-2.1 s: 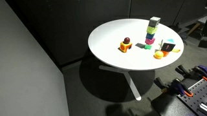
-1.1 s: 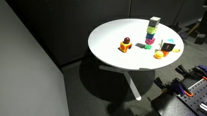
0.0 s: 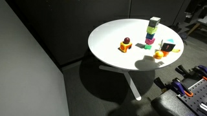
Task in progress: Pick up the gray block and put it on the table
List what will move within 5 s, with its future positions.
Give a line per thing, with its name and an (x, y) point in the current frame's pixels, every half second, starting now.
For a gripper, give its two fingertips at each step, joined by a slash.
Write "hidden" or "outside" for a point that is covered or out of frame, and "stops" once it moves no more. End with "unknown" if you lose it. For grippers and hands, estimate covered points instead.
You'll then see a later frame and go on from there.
gripper: (201, 19)/(188, 23) (196, 17)/(181, 20) (189, 14)/(176, 19) (188, 14)/(175, 18) (188, 14)/(175, 19) (186, 14)/(173, 18) (179, 13)/(167, 16) (171, 14)/(160, 16) (166, 15)/(156, 17) (164, 18)/(154, 20) (163, 19)/(154, 22)

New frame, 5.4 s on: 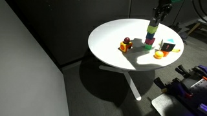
gray block: (155, 22) (153, 21) (152, 21) (151, 21) (150, 26) (149, 30) (149, 31) (148, 32) (143, 37) (139, 42) (135, 46)
gripper: (161, 21)/(155, 23) (160, 21)/(154, 22) (160, 18)/(154, 20) (157, 20)/(151, 22) (156, 24)/(151, 27) (155, 28)/(150, 31) (155, 29)/(150, 32) (155, 29)/(150, 33) (149, 34)/(145, 38) (144, 39)/(140, 43) (140, 43)/(136, 47)

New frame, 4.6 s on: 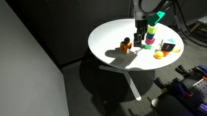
gray block: (138, 43) (134, 46) (132, 49) (130, 51) (129, 53) (129, 55) stops
gripper: (143, 40)/(139, 44) (139, 44)/(135, 47) (136, 46)/(133, 50) (135, 48)/(131, 52) (133, 50)/(130, 54) (134, 49)/(129, 54) (133, 44)/(128, 50) (137, 39)/(130, 45) (142, 38)/(134, 43) (145, 36)/(137, 41) (150, 36)/(141, 41)

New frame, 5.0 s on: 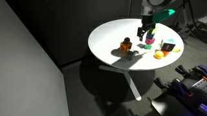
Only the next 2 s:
gripper: (150, 36)/(141, 41) (155, 33)/(146, 38) (160, 28)/(150, 33) (162, 24)/(152, 29) (162, 25)/(151, 30)

